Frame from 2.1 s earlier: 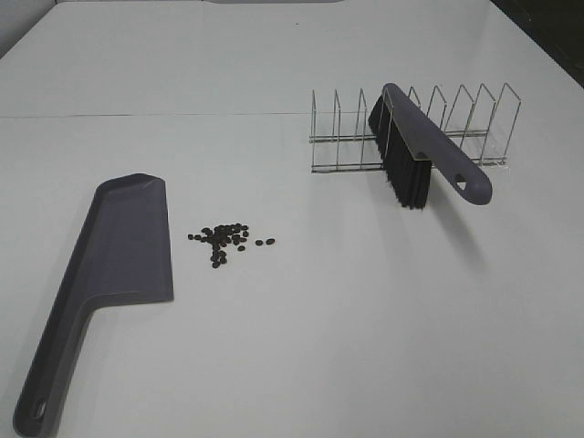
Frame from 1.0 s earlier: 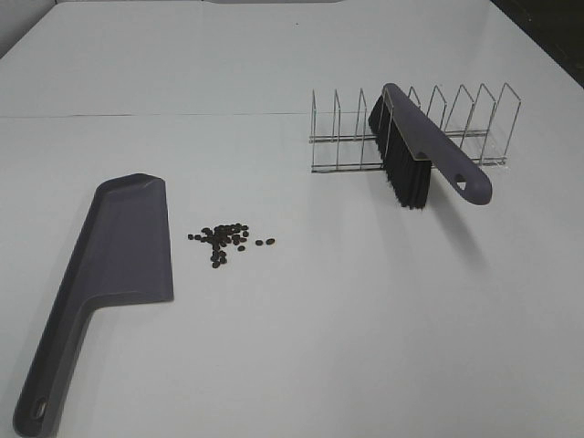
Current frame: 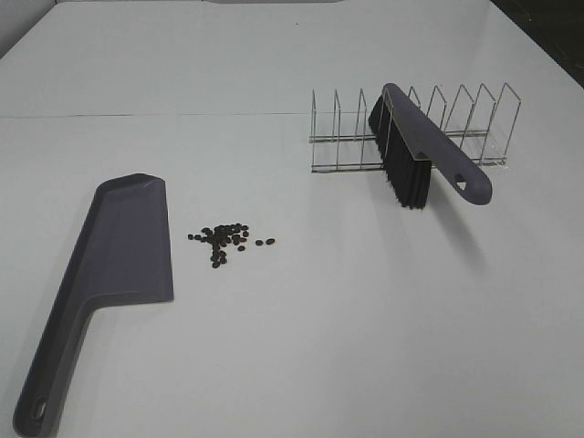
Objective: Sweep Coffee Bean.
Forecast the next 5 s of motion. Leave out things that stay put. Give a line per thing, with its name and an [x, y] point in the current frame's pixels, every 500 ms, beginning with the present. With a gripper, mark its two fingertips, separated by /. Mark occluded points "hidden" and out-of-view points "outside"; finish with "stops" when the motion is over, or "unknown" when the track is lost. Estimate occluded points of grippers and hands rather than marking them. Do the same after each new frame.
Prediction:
left gripper: outside outside outside outside outside outside outside outside outside [36, 347]/[0, 363] [60, 312]/[0, 329]

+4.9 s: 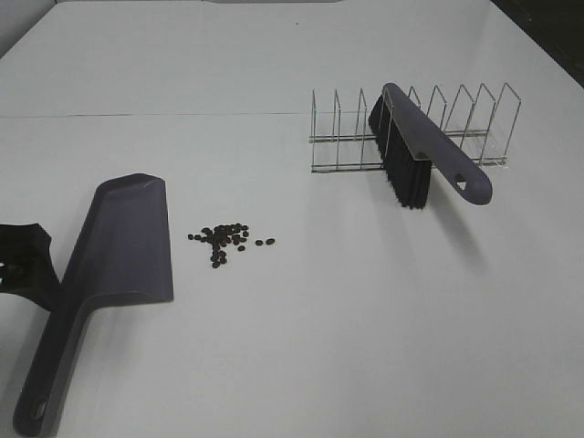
dark grey dustpan: [103, 278] [103, 278] [103, 278] [103, 278] [102, 278] [95, 277] [77, 258] [74, 256] [79, 269] [81, 275] [84, 271]
left gripper: [57, 310]/[0, 328] [81, 321]/[0, 336] [98, 328]/[10, 342] [107, 332]/[24, 345] [91, 332]/[39, 338] [67, 332]/[36, 330] [28, 315]/[7, 311] [19, 313]/[0, 308] [27, 329]/[2, 323] [33, 337]/[5, 331] [38, 331]/[10, 326]

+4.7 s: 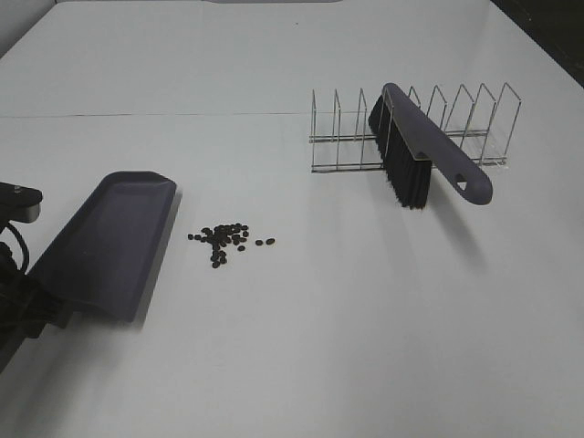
grey hand brush with black bristles: [421, 148] [421, 148] [421, 148] [421, 148] [421, 148] [421, 148] [421, 148] [423, 146] [433, 118] [443, 90] [472, 63]
left gripper: [34, 338]/[5, 332] [41, 328]/[12, 323] [43, 327]/[14, 322] [43, 331]/[14, 326] [43, 335]/[14, 331] [44, 338]/[15, 334] [44, 339]/[16, 335] [44, 340]/[16, 335] [44, 340]/[16, 335] [44, 341]/[16, 336] [33, 337]/[8, 331]
right gripper: outside outside outside [404, 41]/[472, 37] [394, 86]/[455, 80] [389, 131]/[446, 125] [394, 148]/[438, 143] [402, 149]/[431, 144] [410, 120]/[442, 115] [418, 91]/[452, 86] [447, 64]/[483, 57]

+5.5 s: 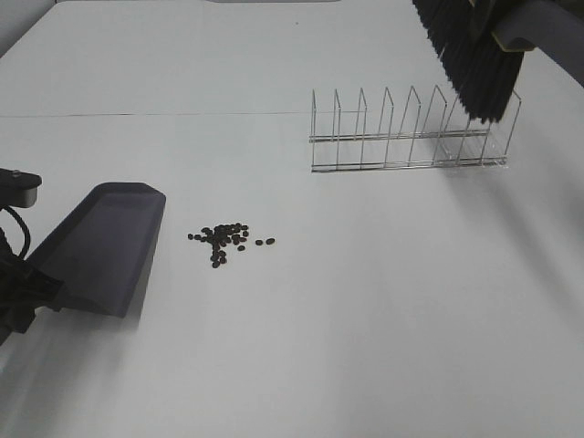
dark grey dustpan: [73, 274] [66, 263] [80, 240] [102, 235] [127, 249] [127, 254] [127, 261] [124, 268] [121, 276] [123, 278] [126, 280]
grey hand brush with black bristles: [500, 38] [536, 139] [536, 159] [528, 176] [516, 195] [492, 206] [416, 226] [334, 245] [279, 249] [242, 243] [205, 237]
left gripper: [23, 332]/[0, 326] [7, 314]/[0, 305] [20, 278]/[5, 267] [45, 266]/[23, 254] [75, 284]/[53, 272] [75, 291]/[53, 278] [76, 301]/[53, 288] [71, 312]/[49, 299] [70, 322]/[47, 309] [72, 325]/[49, 311] [75, 327]/[51, 313]
right gripper: [474, 38]/[513, 30] [517, 146]/[556, 136] [515, 170]/[555, 161] [508, 188]/[547, 179] [500, 206]/[538, 197] [468, 214]/[503, 205] [379, 226]/[409, 217] [299, 245]/[326, 233] [243, 254]/[268, 239] [208, 247]/[233, 231] [174, 241]/[198, 224]

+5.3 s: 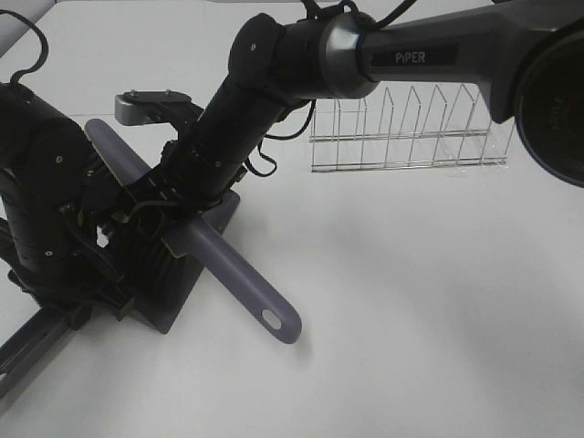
dark grey dustpan: [128, 281] [128, 281] [129, 280] [130, 279] [129, 267] [103, 243] [89, 229] [88, 230] [88, 231] stops
grey hand brush with black bristles: [181, 233] [185, 172] [247, 111] [325, 63] [411, 81] [475, 170] [458, 215] [425, 207] [432, 201] [429, 192] [429, 179]
pile of coffee beans: hidden [130, 258] [133, 257] [135, 256] [131, 241] [102, 219] [88, 208] [89, 209] stops
left gripper: [77, 328]/[53, 314] [77, 330]/[53, 314] [82, 330]/[56, 314] [87, 331]/[60, 318] [94, 320]/[64, 311] [72, 298]/[40, 292] [58, 285]/[26, 278] stops
right gripper: [151, 236]/[174, 219] [167, 185]/[192, 168] [226, 121]/[253, 104] [290, 56]/[322, 39] [372, 75]/[410, 59] [441, 173]/[480, 161] [426, 213]/[463, 206] [397, 200]/[432, 194] [406, 197]/[439, 192] [405, 190]/[437, 186] [406, 180]/[438, 176]

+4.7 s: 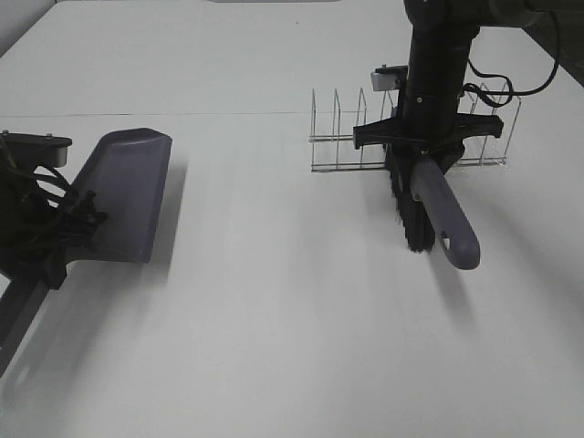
dark grey dustpan: [87, 235] [87, 235] [88, 235] [88, 235] [88, 236] [88, 240] [88, 241] [91, 237] [100, 219] [110, 200] [117, 213]
grey hand brush with black bristles: [426, 189] [430, 175] [423, 166] [420, 156] [418, 150] [414, 141] stops
pile of coffee beans: [89, 213] [89, 213] [89, 213] [90, 213] [90, 215] [89, 218] [90, 218] [92, 215] [98, 198] [105, 181] [112, 193]
left gripper: [56, 288]/[24, 282] [56, 288]/[24, 282] [58, 289]/[26, 283] [60, 289]/[27, 283] [59, 290]/[27, 284] [57, 294]/[24, 287] [59, 294]/[26, 287] [63, 290]/[30, 284] [77, 269]/[45, 265] [91, 249]/[60, 246] [99, 258]/[68, 255]
right gripper: [402, 187]/[434, 183] [407, 177]/[439, 172] [401, 169]/[433, 164] [400, 158]/[430, 154] [394, 150]/[430, 146] [375, 129]/[434, 125] [400, 72]/[464, 71] [429, 38]/[496, 39] [473, 97]/[536, 96] [517, 155]/[576, 153] [522, 161]/[582, 158]

